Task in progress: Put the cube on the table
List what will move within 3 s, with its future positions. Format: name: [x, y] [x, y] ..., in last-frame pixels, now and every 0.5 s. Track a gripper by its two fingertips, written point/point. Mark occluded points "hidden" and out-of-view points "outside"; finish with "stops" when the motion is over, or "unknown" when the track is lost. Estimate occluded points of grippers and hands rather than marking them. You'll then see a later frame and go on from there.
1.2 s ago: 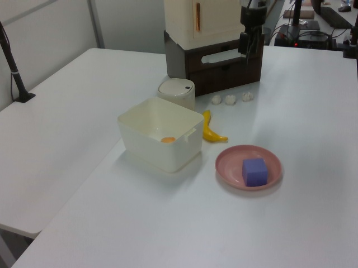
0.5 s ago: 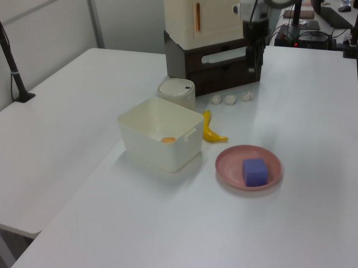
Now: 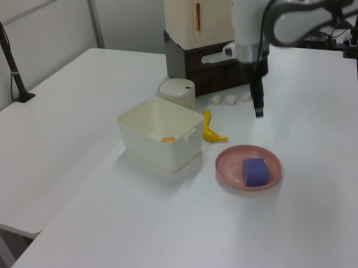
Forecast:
purple cube: [255, 172] [255, 172] [254, 174] [253, 169] [246, 120] [252, 121] [253, 123]
gripper: [259, 101]/[260, 115] [258, 137]/[265, 154] [257, 165]/[265, 184] [255, 169]/[260, 181] [250, 119]/[252, 129] [254, 113]/[255, 126] [253, 68]/[245, 79]

